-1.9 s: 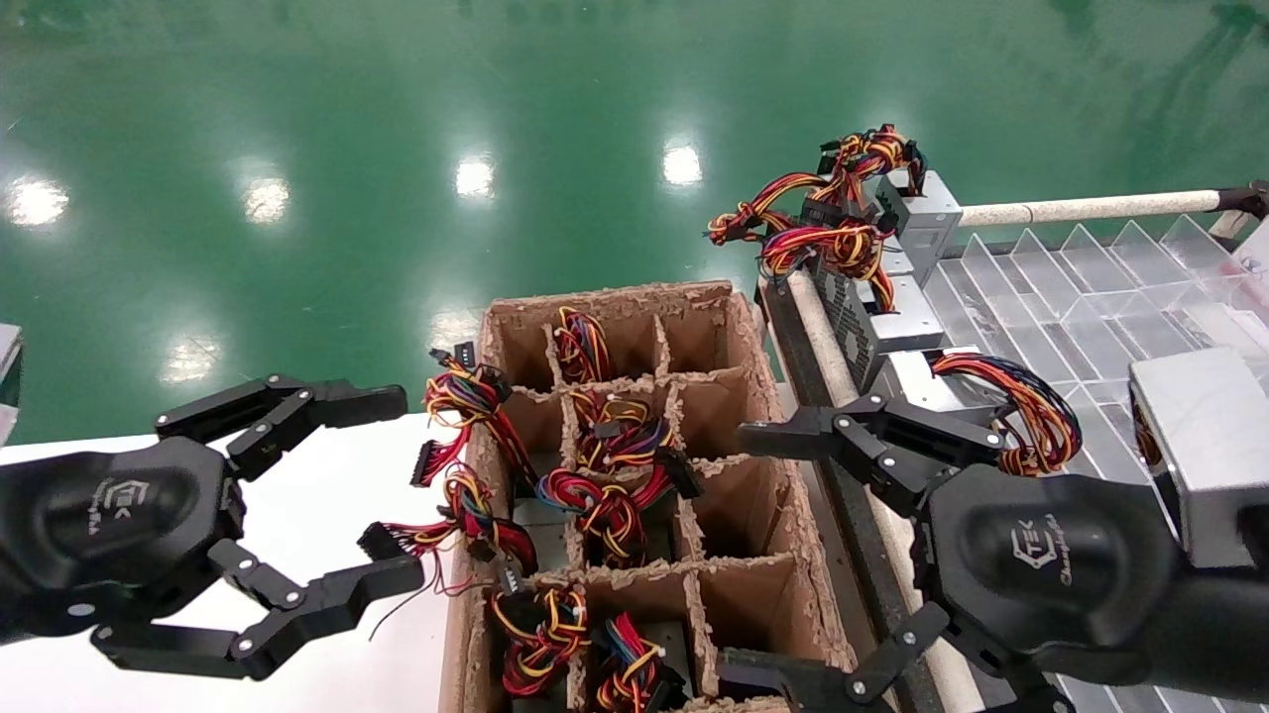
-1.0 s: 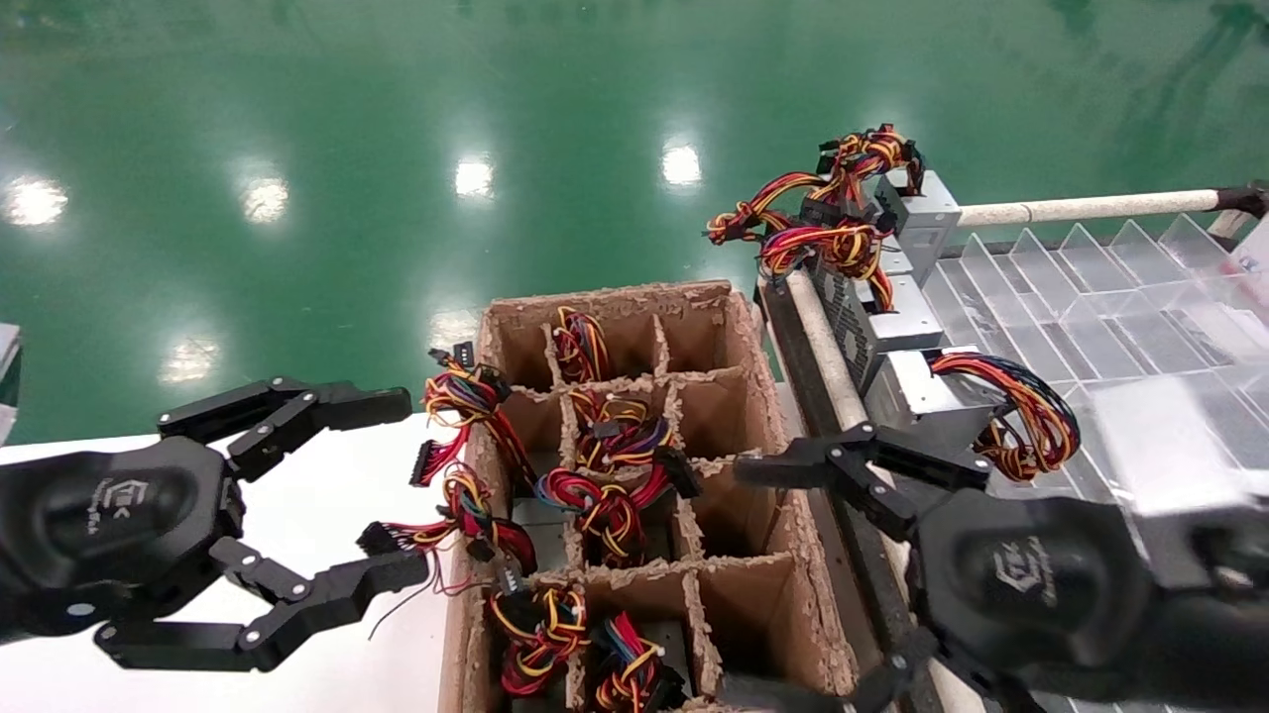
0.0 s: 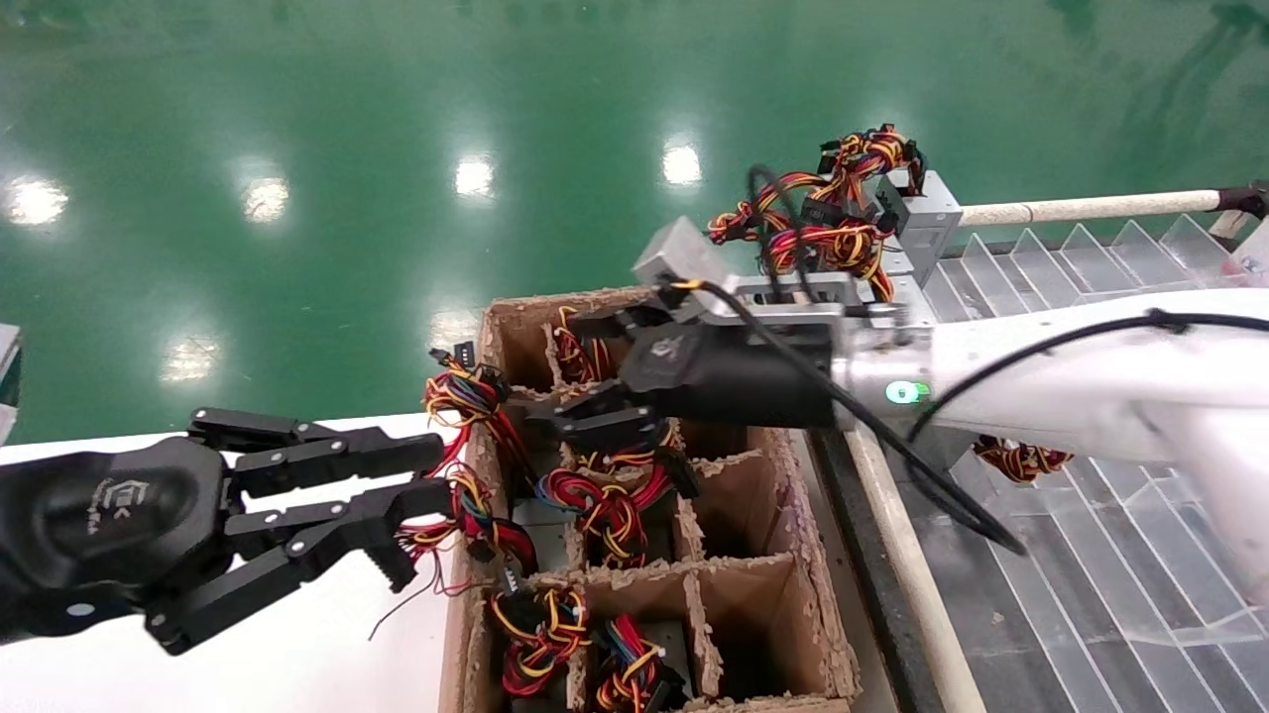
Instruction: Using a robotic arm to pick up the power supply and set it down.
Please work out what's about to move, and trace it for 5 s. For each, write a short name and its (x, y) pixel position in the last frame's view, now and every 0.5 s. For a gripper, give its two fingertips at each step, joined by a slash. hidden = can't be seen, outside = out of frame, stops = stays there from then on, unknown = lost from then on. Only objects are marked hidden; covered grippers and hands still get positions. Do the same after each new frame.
grey power supply with colored cables: (515, 456) (515, 456) (515, 456) (512, 458) (512, 453) (522, 403) (539, 323) (588, 233) (732, 144) (933, 118) (1063, 147)
robot's left gripper: (444, 495)/(439, 437) (446, 472)/(445, 458) stops
robot's right gripper: (532, 424)/(576, 354) (457, 430)/(505, 366) (436, 460)/(480, 398) (440, 448)/(468, 411) (443, 425)/(453, 411) (453, 341)/(458, 331) (498, 186)/(501, 173) (545, 11)/outside outside outside outside

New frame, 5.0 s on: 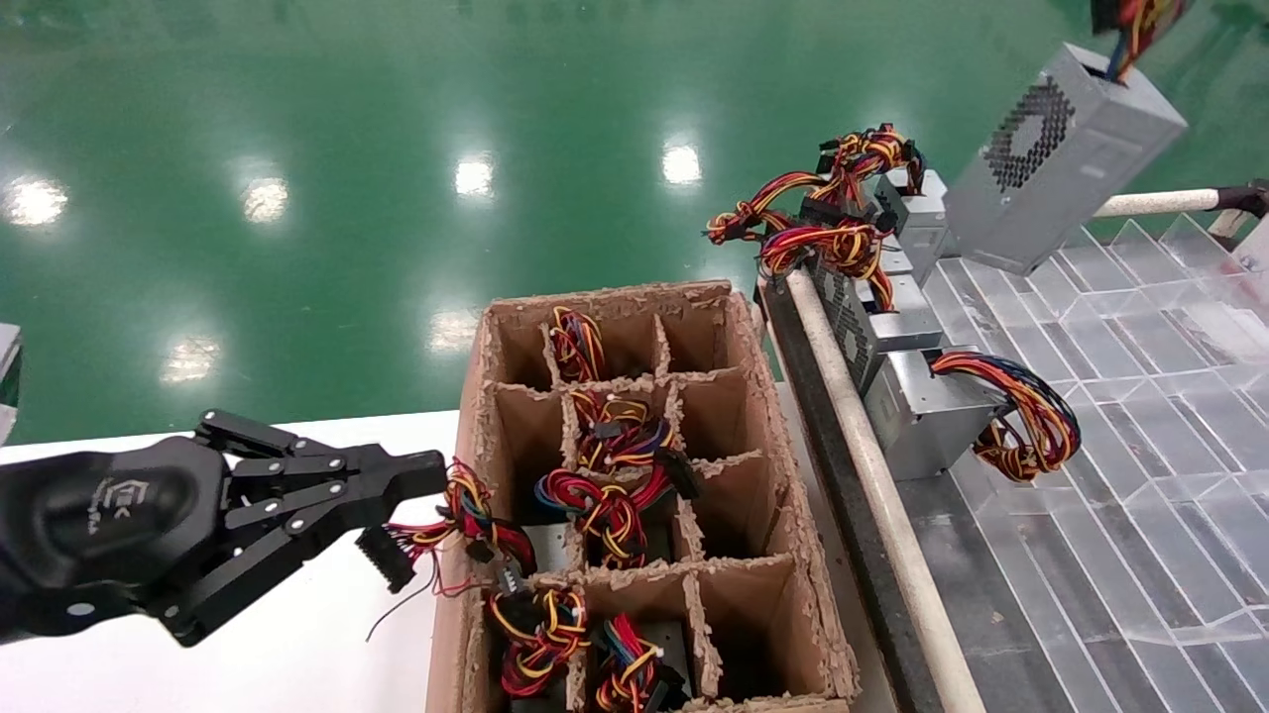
grey power supply with colored cables: (1063, 147) (1087, 198) (978, 250) (981, 226) (952, 254) (946, 261) (940, 263) stops
robot's right gripper: outside (1140, 23)/(1142, 8) (1029, 105)/(1030, 93) (1015, 97)/(1016, 86) (956, 149)/(957, 139) (922, 167)/(922, 157) (916, 148)/(917, 129) (911, 145)/(913, 92) (862, 188)/(868, 104) (752, 310)/(767, 223) (696, 402)/(719, 308)

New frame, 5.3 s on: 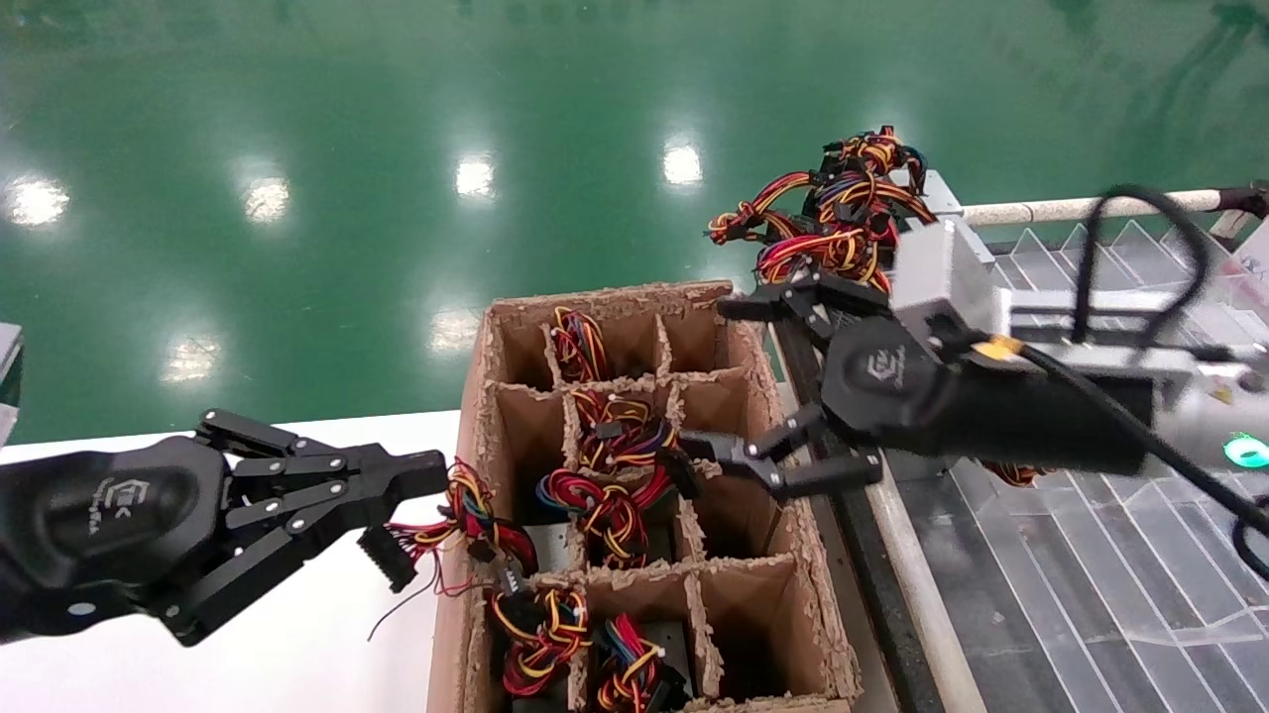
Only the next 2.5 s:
robot's left gripper: (446, 469)/(445, 460) (446, 476)/(444, 453) (441, 508)/(434, 427) (426, 545)/(415, 403) (416, 561)/(405, 395) (415, 562)/(404, 394)
robot's right gripper: (689, 462)/(713, 356) (718, 627)/(729, 467) outside/(741, 527) (737, 703)/(739, 513) stops

